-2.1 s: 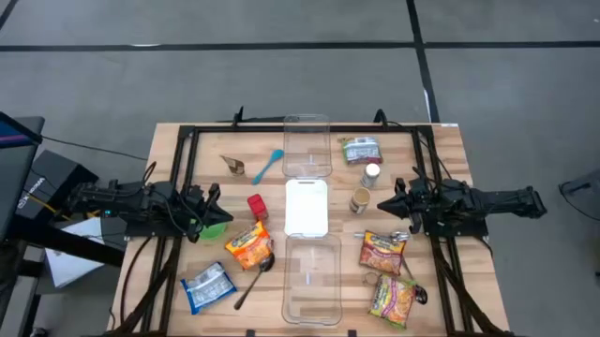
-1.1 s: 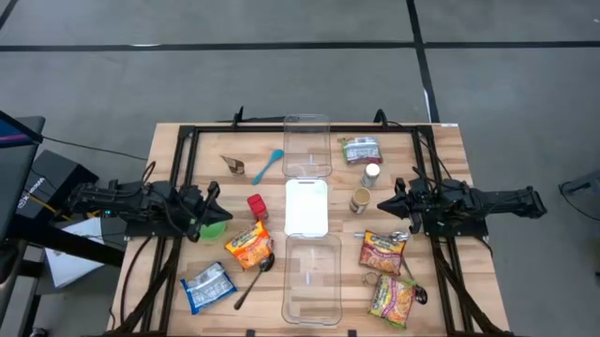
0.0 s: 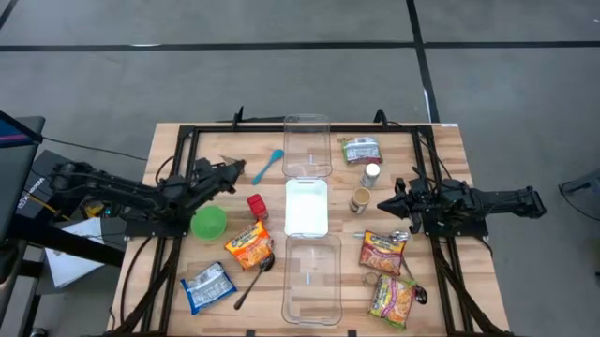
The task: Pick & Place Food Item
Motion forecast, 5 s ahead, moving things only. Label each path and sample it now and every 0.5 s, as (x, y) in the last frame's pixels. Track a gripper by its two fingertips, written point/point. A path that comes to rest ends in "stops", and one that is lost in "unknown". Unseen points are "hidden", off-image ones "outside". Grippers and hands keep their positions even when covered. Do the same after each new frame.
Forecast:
robot's left gripper: (247, 161)/(247, 161) (230, 127)/(229, 127) (218, 119)/(218, 119) (219, 126)/(218, 126) (221, 128)/(221, 144) (236, 78)/(253, 95) (252, 90)/(259, 108) (251, 138)/(247, 151) (239, 146)/(235, 160) (234, 154)/(230, 168) (235, 152)/(233, 164)
robot's right gripper: (378, 206)/(378, 206) (378, 201)/(378, 201) (407, 169)/(407, 169) (441, 150)/(441, 150) (474, 145)/(465, 135) (473, 132)/(461, 115) (459, 134)/(450, 117) stops

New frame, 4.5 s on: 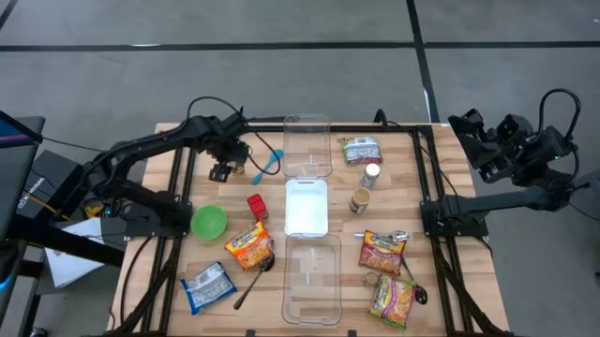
orange and brown snack pouch: (233, 165) (234, 165) (238, 161) (262, 145) (296, 127) (305, 127) (304, 126) (302, 126) (301, 135) (299, 146) (298, 156)
robot's left gripper: (234, 154)/(230, 168) (235, 152)/(233, 164) (232, 158)/(232, 158) (260, 128)/(260, 128) (292, 118)/(292, 118) (300, 124)/(300, 124) (299, 118)/(299, 118) (299, 120)/(299, 120) (299, 114)/(300, 119) (301, 104)/(303, 110) (282, 105)/(284, 111)

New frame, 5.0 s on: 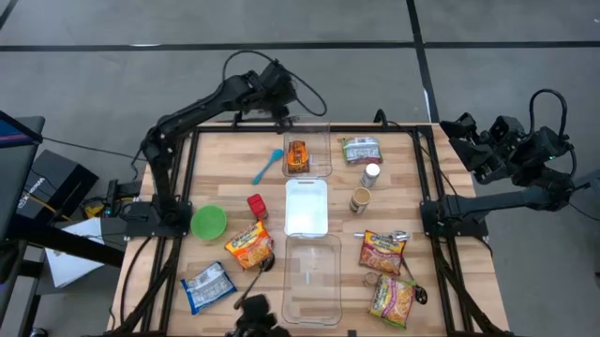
robot's left gripper: (282, 105)/(284, 111) (246, 136)/(249, 141) (275, 141)/(276, 149) (272, 175)/(266, 190) (261, 198)/(250, 210) (261, 199)/(250, 211) (259, 197)/(248, 207) (262, 196)/(252, 206) (266, 193)/(253, 208) (262, 200)/(247, 213) (262, 200)/(248, 212)

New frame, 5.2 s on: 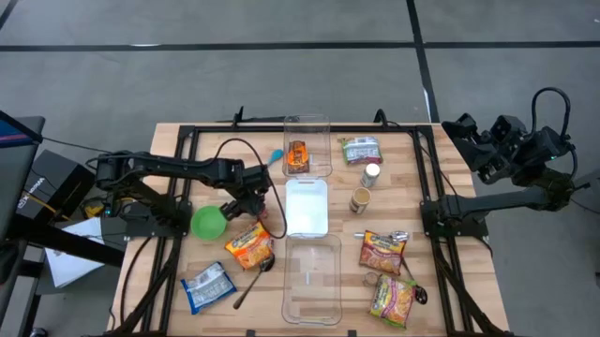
spice jar with red lid: (258, 207) (258, 207) (258, 207) (261, 196) (265, 184) (269, 171) (282, 151) (305, 146) (316, 146) stops
robot's left gripper: (263, 199)/(249, 211) (263, 199)/(251, 211) (262, 200)/(252, 210) (262, 199)/(255, 209) (264, 186)/(258, 197) (267, 160)/(263, 173) (278, 141)/(277, 155) (301, 137)/(300, 150) (310, 136)/(309, 148) (312, 143)/(311, 155) (313, 143)/(313, 155)

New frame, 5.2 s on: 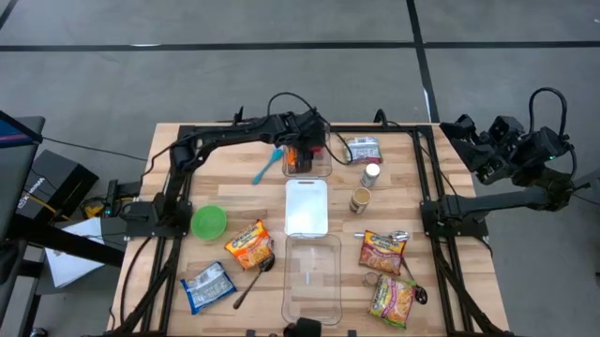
spice jar with red lid: (315, 150) (317, 137) (320, 124) (321, 115) (319, 125) (318, 133) (318, 137) stops
robot's left gripper: (312, 139)/(312, 151) (311, 130)/(311, 142) (313, 122)/(314, 134) (322, 100)/(323, 112) (314, 115)/(315, 126) (313, 127)/(314, 138) (309, 131)/(310, 142) (313, 129)/(313, 140) (312, 127)/(312, 139) (314, 122)/(315, 134) (305, 131)/(305, 132)

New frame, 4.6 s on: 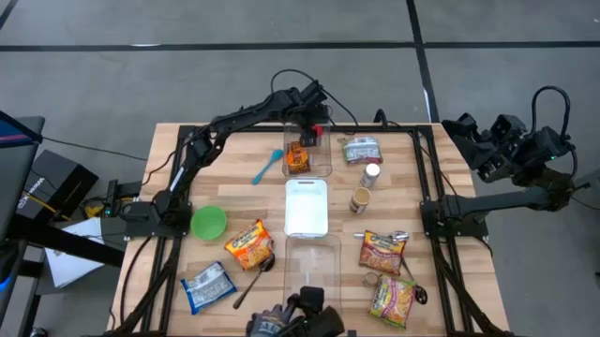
robot's left gripper: (314, 119)/(315, 131) (302, 133)/(302, 134) (300, 136)/(300, 136) (302, 134)/(302, 134) (302, 135)/(302, 135) (301, 120)/(301, 120) (264, 96)/(264, 96) (238, 95)/(238, 95) (239, 95)/(239, 95) (233, 91)/(233, 91) (233, 91)/(233, 91)
robot's right gripper: (452, 137)/(442, 123) (452, 137)/(442, 123) (452, 137)/(442, 123) (452, 137)/(442, 123) (452, 138)/(441, 123) (441, 138)/(433, 124) (370, 144)/(371, 142) (314, 128)/(314, 128) (293, 133)/(293, 133) (302, 130)/(302, 130) (305, 130)/(305, 130)

